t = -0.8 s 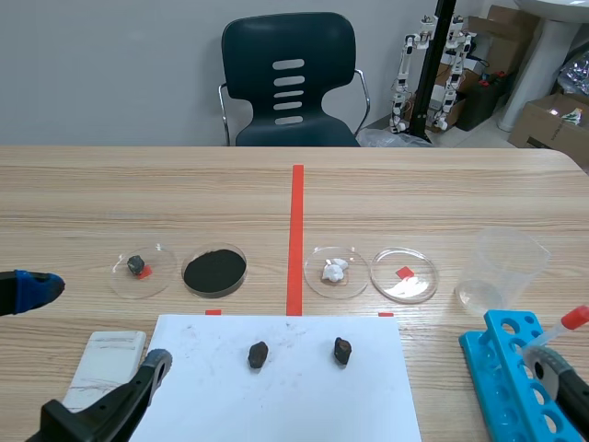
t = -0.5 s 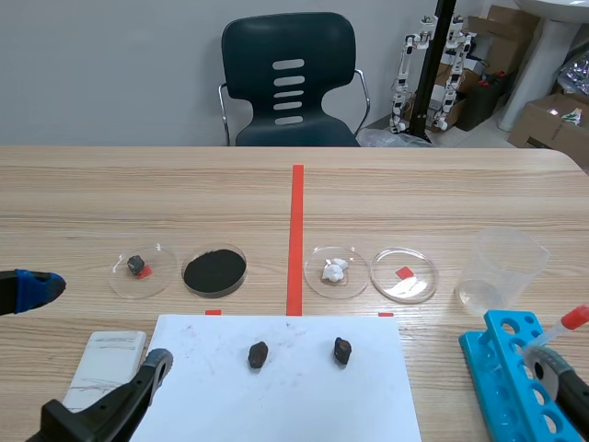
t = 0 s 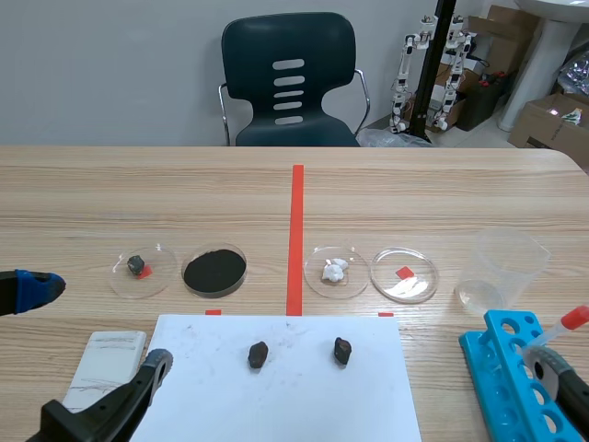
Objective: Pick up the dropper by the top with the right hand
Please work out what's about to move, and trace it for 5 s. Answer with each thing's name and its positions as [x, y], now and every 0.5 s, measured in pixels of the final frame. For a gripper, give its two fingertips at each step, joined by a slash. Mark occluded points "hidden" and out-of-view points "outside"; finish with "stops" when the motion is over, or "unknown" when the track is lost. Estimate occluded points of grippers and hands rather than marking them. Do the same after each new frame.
right gripper: [528, 351]/[587, 289] outside outside outside [524, 329]/[587, 283] [522, 340]/[587, 293] [528, 335]/[587, 291] [549, 325]/[587, 291] [561, 320]/[587, 295] [566, 315]/[587, 299] [576, 313]/[587, 304]

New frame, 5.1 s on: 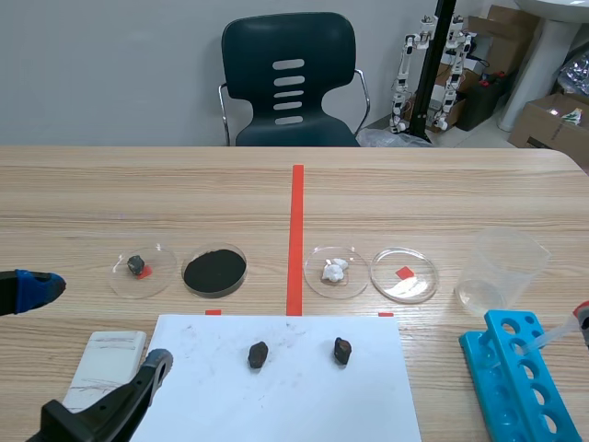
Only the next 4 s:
clear plastic dropper with red bulb: [550, 336] [540, 319] [531, 303] [521, 295] [514, 319] stops
right gripper: [579, 313]/[587, 305] [568, 289]/[580, 278] [557, 265]/[571, 252] [545, 252]/[560, 237] [534, 278]/[549, 263] stops

